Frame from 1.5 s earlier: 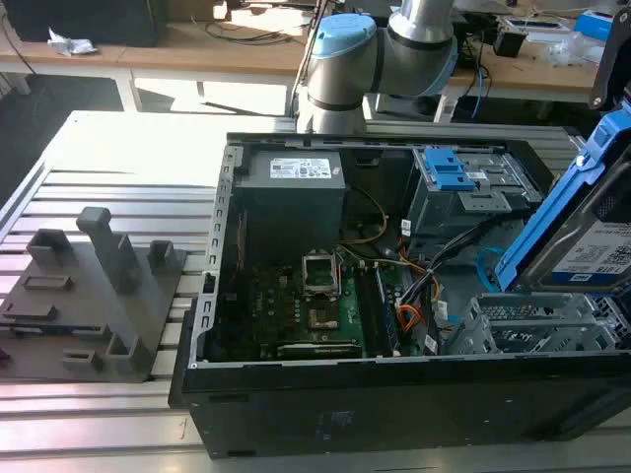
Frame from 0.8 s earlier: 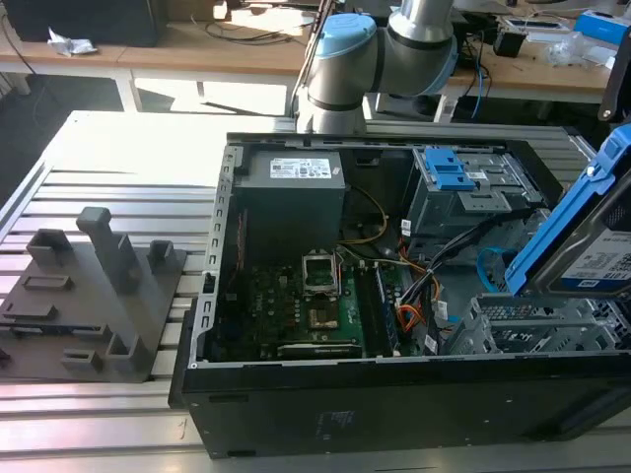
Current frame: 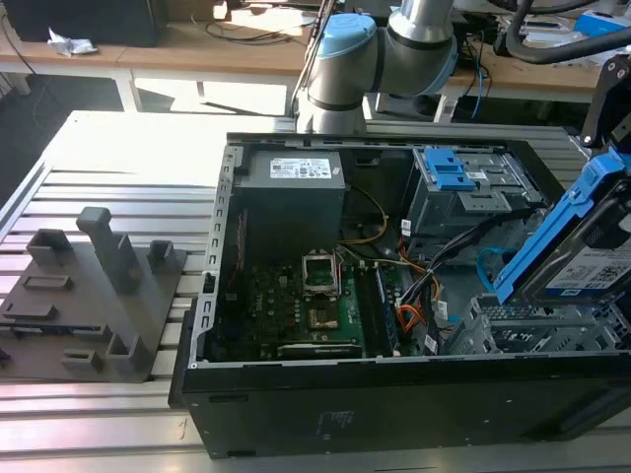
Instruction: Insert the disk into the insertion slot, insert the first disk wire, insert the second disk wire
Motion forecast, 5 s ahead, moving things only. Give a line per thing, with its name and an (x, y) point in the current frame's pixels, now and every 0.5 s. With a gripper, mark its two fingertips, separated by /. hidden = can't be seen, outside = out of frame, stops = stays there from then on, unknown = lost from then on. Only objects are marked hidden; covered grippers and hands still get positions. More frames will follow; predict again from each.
hard disk in blue caddy: (591, 239) (580, 250) (570, 260) (559, 271) (552, 278) (546, 286) (541, 291) (537, 296) (534, 299) (530, 304) (525, 311)
gripper: (581, 213)/(600, 241) (568, 230)/(586, 257) (557, 238)/(574, 264) (551, 247)/(567, 273) (545, 255)/(561, 281) (540, 262)/(555, 287) (536, 268)/(551, 293) (533, 272)/(547, 297) (531, 276)/(544, 301) stops

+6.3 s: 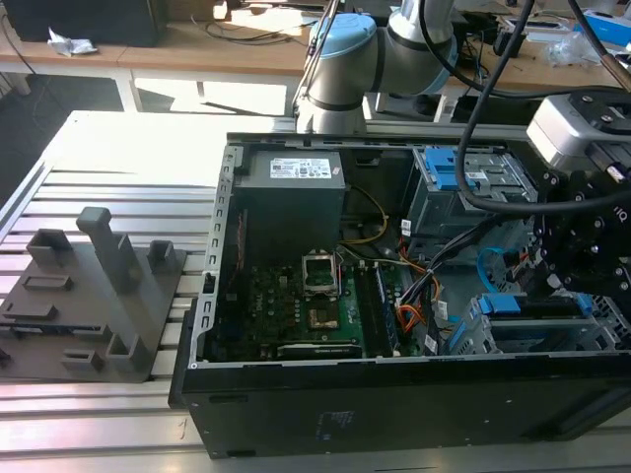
gripper: (540, 288)/(541, 289) (556, 287)/(556, 288) (554, 291)/(555, 291) (551, 294)/(552, 295) (547, 300)/(547, 300) (545, 302)/(546, 302) (545, 301)/(546, 302) (546, 301)/(546, 302) (549, 297)/(549, 298) (561, 283)/(561, 283) (576, 264)/(577, 264)

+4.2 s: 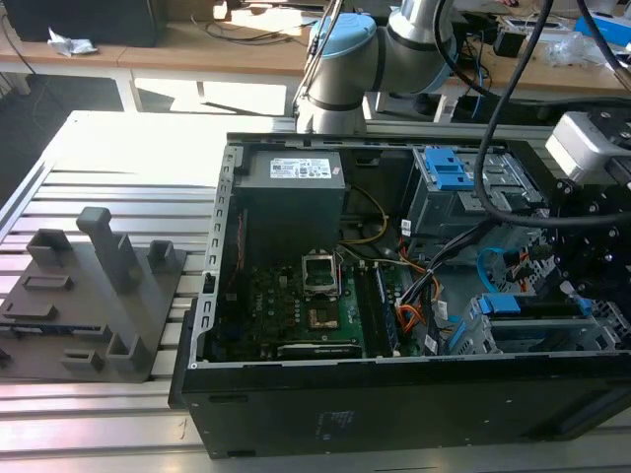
gripper: (554, 292)/(554, 292) (569, 272)/(570, 273) (580, 260)/(580, 260) (580, 259)/(580, 260) (580, 258)/(581, 260) (573, 247)/(589, 272) (569, 240)/(589, 270) (553, 220)/(572, 246) (541, 216)/(558, 241) (533, 220)/(549, 244) (533, 224)/(547, 248)

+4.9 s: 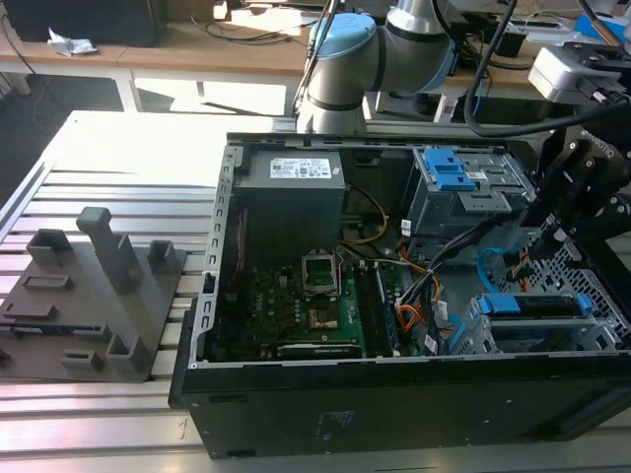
multicoloured power wire with black connector: (536, 254) (536, 254) (536, 254) (535, 254) (533, 254) (532, 254) (532, 254) (535, 257) (538, 261) (539, 265) (539, 269)
gripper: (533, 224)/(547, 247) (531, 230)/(546, 253) (534, 237)/(550, 260) (535, 239)/(550, 260) (539, 246)/(545, 254) (540, 247)/(543, 252) (541, 247)/(544, 252) (544, 247)/(548, 252) (549, 254)/(552, 259) (553, 261)/(557, 266) (556, 265)/(559, 270)

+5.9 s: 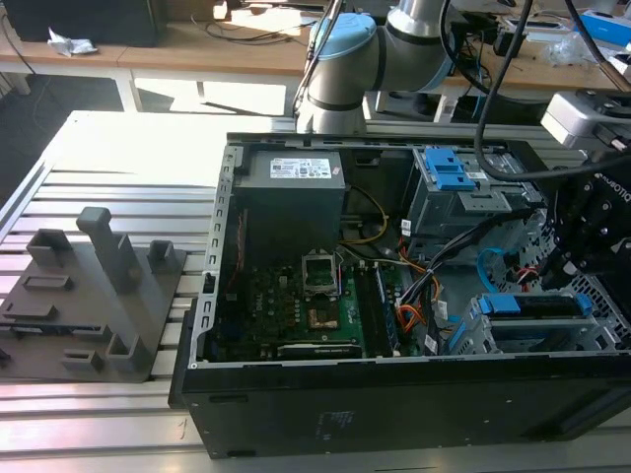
gripper: (554, 274)/(558, 279) (553, 276)/(556, 281) (551, 279)/(555, 284) (554, 283)/(557, 288) (556, 281)/(559, 286) (557, 284)/(560, 289) stops

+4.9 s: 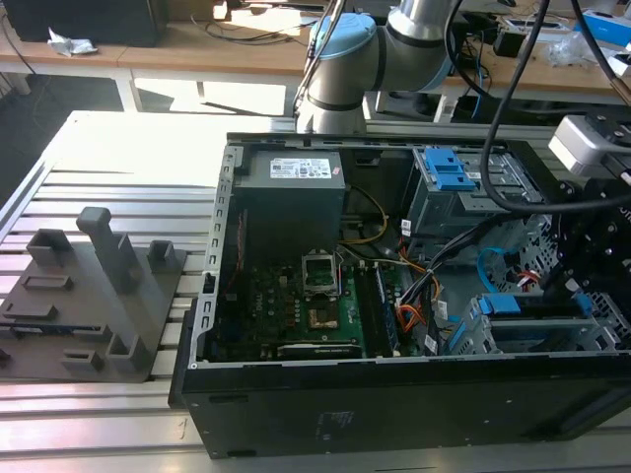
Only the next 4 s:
gripper: (557, 287)/(560, 292) (557, 290)/(560, 295) (556, 293)/(559, 298) (556, 293)/(559, 298) (554, 290)/(560, 301) (561, 281)/(568, 292) (576, 269)/(579, 274) (598, 247)/(598, 247) (611, 230)/(611, 231)

